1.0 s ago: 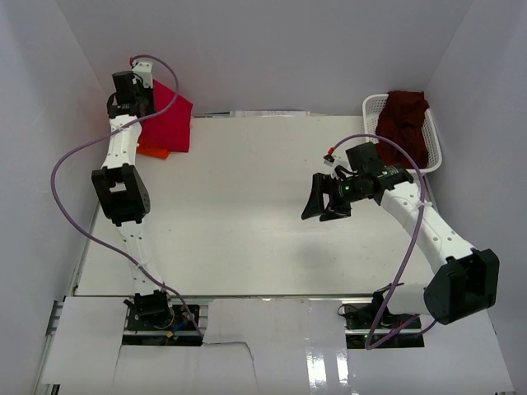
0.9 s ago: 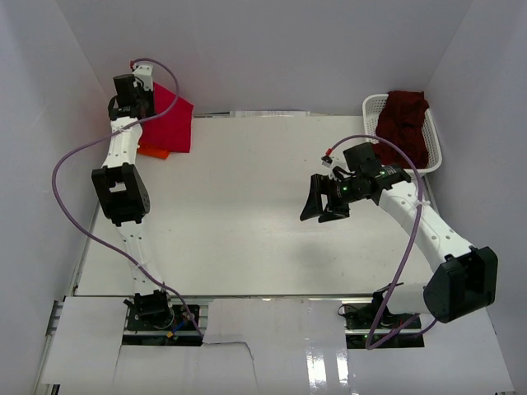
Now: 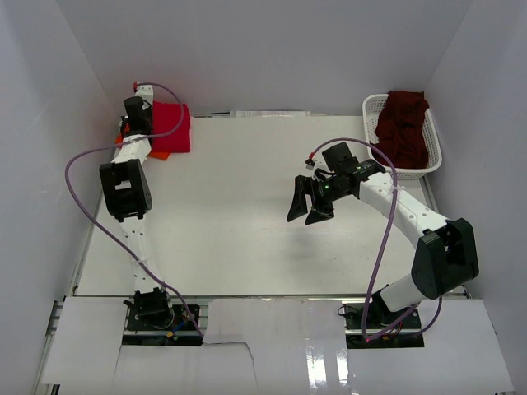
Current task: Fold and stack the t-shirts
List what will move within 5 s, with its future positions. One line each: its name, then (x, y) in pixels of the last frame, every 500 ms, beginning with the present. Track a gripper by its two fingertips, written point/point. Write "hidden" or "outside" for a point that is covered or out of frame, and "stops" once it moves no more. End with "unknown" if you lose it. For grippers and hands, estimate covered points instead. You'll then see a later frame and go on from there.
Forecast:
folded red t-shirt: (162, 127) (153, 123) (152, 125) stops
robot's left gripper: (137, 118)/(138, 118) (126, 109)/(128, 109) (127, 116)/(129, 116) (116, 117)/(131, 116) (133, 119)/(136, 119) (133, 118)/(133, 118) (120, 122)/(120, 122) (123, 129)/(123, 129) (119, 118)/(126, 116) (140, 120)/(165, 114) (141, 181)/(168, 169)
robot's right gripper: (287, 219)/(304, 223) (284, 220)/(301, 223) (284, 221)/(301, 224) (283, 222)/(300, 225) (282, 223)/(298, 226) (282, 223)/(298, 226) (281, 224)/(298, 227) (281, 224)/(298, 227) (282, 224)/(299, 227) (286, 210)/(304, 209) (294, 214)/(312, 208)

